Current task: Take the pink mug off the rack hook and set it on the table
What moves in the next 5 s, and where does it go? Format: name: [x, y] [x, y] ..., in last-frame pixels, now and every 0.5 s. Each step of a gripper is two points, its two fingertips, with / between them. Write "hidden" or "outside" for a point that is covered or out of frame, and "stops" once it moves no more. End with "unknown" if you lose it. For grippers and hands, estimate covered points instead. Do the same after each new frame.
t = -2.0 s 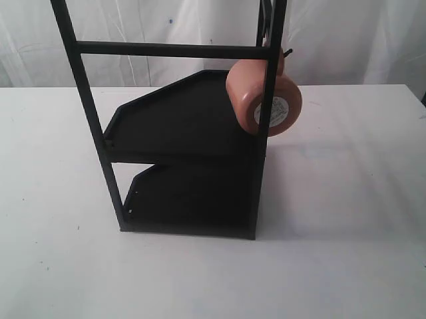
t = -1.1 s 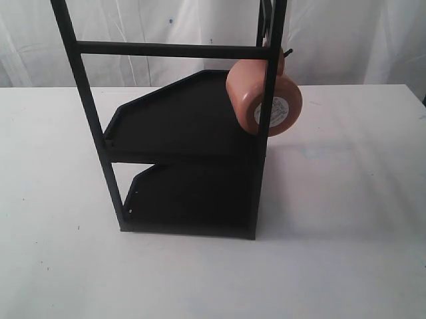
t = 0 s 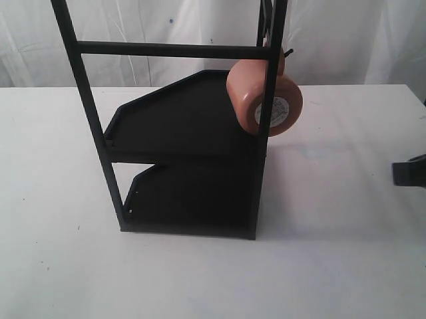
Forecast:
pink mug: [264, 96] [264, 96] [264, 96] [264, 96] [264, 96] [264, 96] [264, 96] [264, 96] [265, 95] [266, 93] [269, 86]
robot's right gripper: [417, 167]/[417, 167] [390, 87]/[391, 87] [330, 28]/[330, 28] outside [298, 29]/[306, 42] [299, 26]/[308, 38] [285, 69]/[308, 64] [272, 60]/[296, 55] [265, 66]/[288, 63] [270, 64]/[282, 63] [275, 67]/[287, 65]

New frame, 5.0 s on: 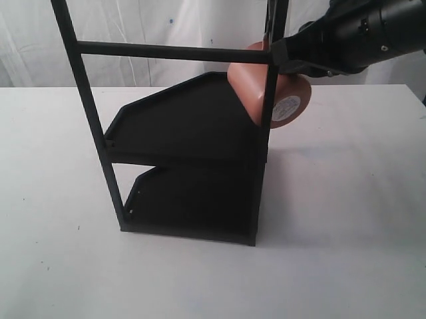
pink mug: [269, 86] [282, 91] [300, 96] [328, 88] [354, 82] [376, 76] [405, 74] [409, 117] [343, 160] [360, 163] [384, 172]
black metal shelf rack: [187, 130] [194, 130] [206, 133] [219, 134] [214, 138] stops
robot's right gripper: [275, 67]/[287, 65] [291, 71]/[303, 68] [310, 79]/[323, 75] [330, 90]/[342, 86] [356, 74]/[366, 70] [407, 69]/[418, 65] [412, 73]/[424, 71] [396, 142]/[407, 142] [339, 183]/[347, 181] [368, 178]/[376, 177] [391, 186]/[401, 186]

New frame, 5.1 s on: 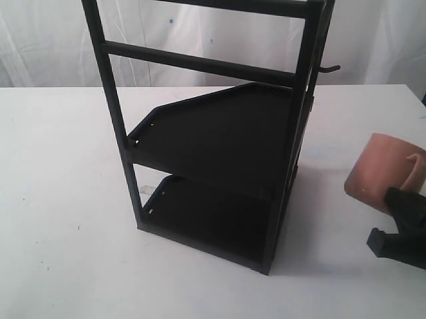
pink mug: [387, 175] [357, 185] [332, 177] [331, 173] [333, 179] [333, 183] [330, 184] stops
robot's right gripper: [389, 192]/[398, 192] [354, 202]/[362, 200] [332, 193]/[339, 190] [330, 188]/[338, 185] [332, 197]/[340, 195] [330, 199]/[338, 196] [324, 211]/[347, 203] [342, 199]/[368, 192] [388, 156]/[399, 155] [421, 179]/[421, 179] outside

